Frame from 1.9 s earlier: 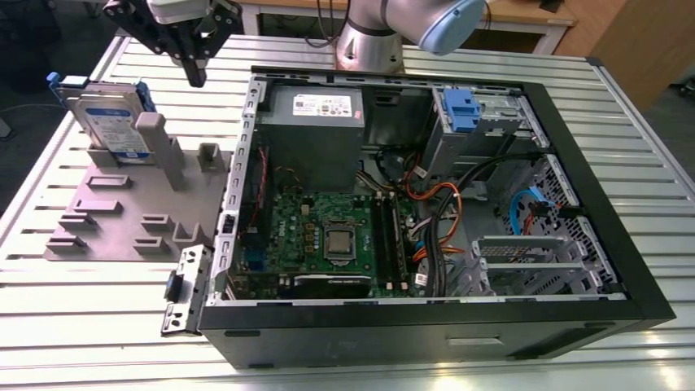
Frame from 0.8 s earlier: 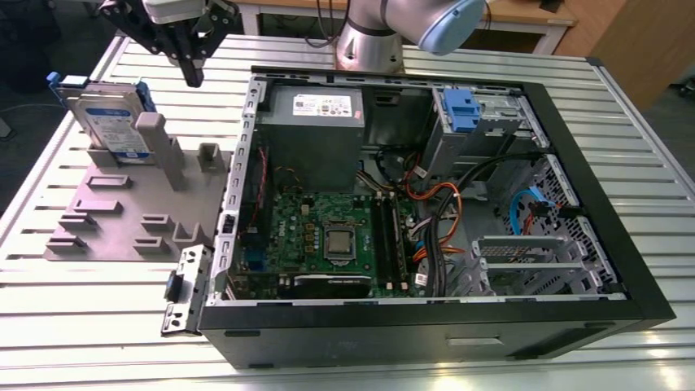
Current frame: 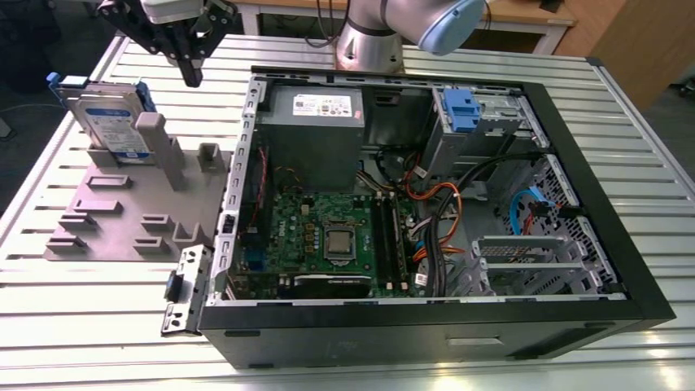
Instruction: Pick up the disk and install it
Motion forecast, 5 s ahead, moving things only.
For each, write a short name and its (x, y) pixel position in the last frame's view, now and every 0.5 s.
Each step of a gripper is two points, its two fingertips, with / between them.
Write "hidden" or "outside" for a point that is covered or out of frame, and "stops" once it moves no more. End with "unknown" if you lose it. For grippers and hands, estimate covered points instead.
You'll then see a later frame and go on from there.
gripper: (198, 82)/(198, 82) (198, 82)/(197, 82) (197, 82)/(197, 82) (188, 81)/(187, 81) (182, 81)/(182, 81) (178, 80)/(178, 80) (176, 80)/(175, 80) (176, 80)/(176, 80) (172, 78)/(172, 78) (170, 79)/(169, 79) (164, 79)/(164, 79)

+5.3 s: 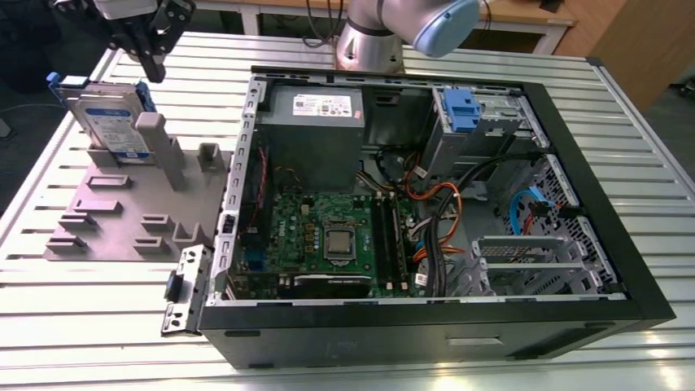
gripper: (162, 77)/(161, 77) (159, 76)/(158, 76) (157, 76)/(157, 76) (157, 76)/(157, 76) (157, 76)/(156, 76) (152, 75)/(152, 75) (143, 73)/(142, 73) (137, 73)/(136, 73) stops

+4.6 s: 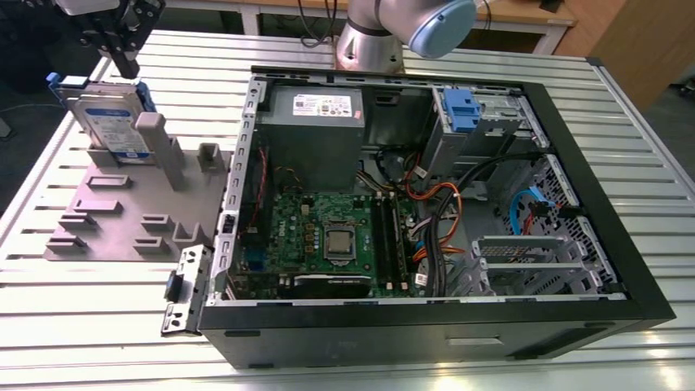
gripper: (135, 73)/(134, 73) (135, 73)/(134, 73) (129, 73)/(129, 73) (122, 71)/(122, 71) (113, 69)/(113, 69) (104, 69)/(103, 69) (97, 69)/(96, 68) (89, 69)/(88, 69) (80, 68)/(80, 68) (74, 68)/(73, 67) (72, 68)/(72, 68)

